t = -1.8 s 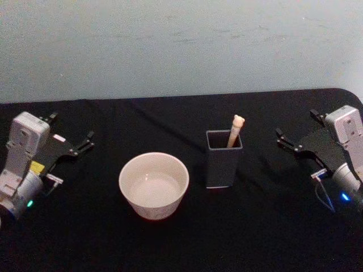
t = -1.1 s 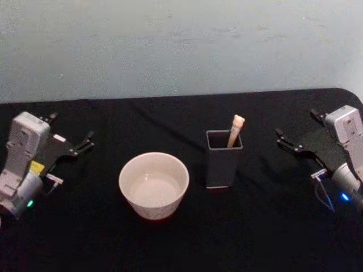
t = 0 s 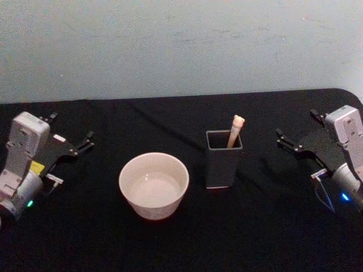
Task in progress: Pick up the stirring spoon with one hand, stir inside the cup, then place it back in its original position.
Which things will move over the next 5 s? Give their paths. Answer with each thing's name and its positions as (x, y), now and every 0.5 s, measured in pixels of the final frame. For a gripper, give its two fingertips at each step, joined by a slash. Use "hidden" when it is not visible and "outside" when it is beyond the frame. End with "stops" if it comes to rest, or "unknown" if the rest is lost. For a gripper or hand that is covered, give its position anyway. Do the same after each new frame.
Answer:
metal spoon with cream handle: (229, 148) (229, 148) (229, 148) (229, 148) (229, 148) (229, 148) (229, 148) (229, 148) (228, 144) (225, 137) (219, 124)
robot's right gripper: (281, 132)/(313, 113) (281, 131)/(313, 113) (271, 130)/(303, 112) (247, 140)/(273, 120) (229, 137)/(253, 118) (219, 129)/(242, 113) (219, 129)/(242, 113) (223, 125)/(237, 116) (229, 123)/(234, 119) (221, 119)/(227, 115) (225, 93)/(230, 87)

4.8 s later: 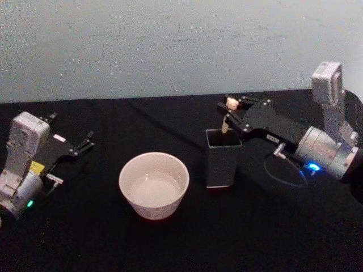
metal spoon with cream handle: (223, 133) (213, 109) (201, 95) (183, 119) (166, 143) (156, 158) (162, 161) (162, 171) (152, 166) (160, 154) (167, 163)
robot's right gripper: (222, 106)/(227, 100) (229, 72)/(234, 65) (194, 66)/(200, 59) (159, 105)/(164, 97) (151, 130)/(155, 123) (147, 139)/(150, 132) (156, 140)/(160, 132) (155, 155)/(158, 146) (140, 148)/(144, 140) (154, 131)/(158, 124) (164, 141)/(168, 134)

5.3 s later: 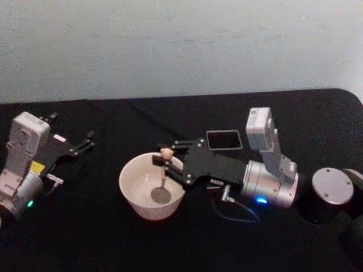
metal spoon with cream handle: (163, 177) (151, 172) (162, 160) (170, 166) (159, 180) (150, 171) (157, 162) (154, 169) (151, 176) (153, 170) (157, 160)
robot's right gripper: (156, 156)/(160, 148) (141, 152)/(144, 144) (155, 139)/(159, 131) (166, 144)/(170, 137) (151, 165)/(154, 156) (140, 150)/(144, 142) (151, 140)/(155, 133) (162, 148)/(167, 140) (143, 164)/(147, 156) (134, 151)/(138, 143) (147, 140)/(151, 133)

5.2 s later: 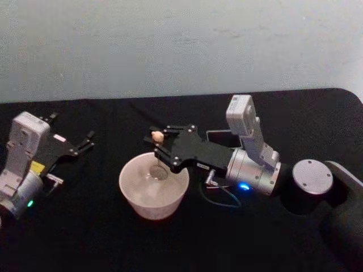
metal spoon with cream handle: (158, 156) (182, 137) (206, 118) (226, 106) (225, 123) (224, 140) (223, 149) (222, 152) (222, 152) (222, 151) (223, 149)
robot's right gripper: (148, 139)/(152, 132) (166, 104)/(171, 97) (203, 72)/(208, 65) (227, 82)/(232, 75) (229, 93)/(234, 87) (221, 115)/(225, 109) (217, 126)/(222, 121) (217, 127)/(221, 122) (211, 131)/(224, 116) (208, 134)/(229, 111) (235, 77)/(264, 58)

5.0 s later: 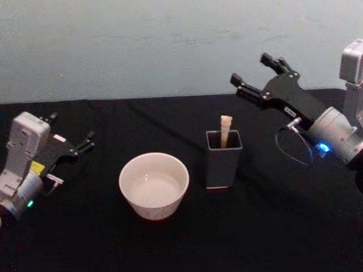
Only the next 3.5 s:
robot's right gripper: (235, 77)/(264, 58) (247, 112)/(277, 99) stops

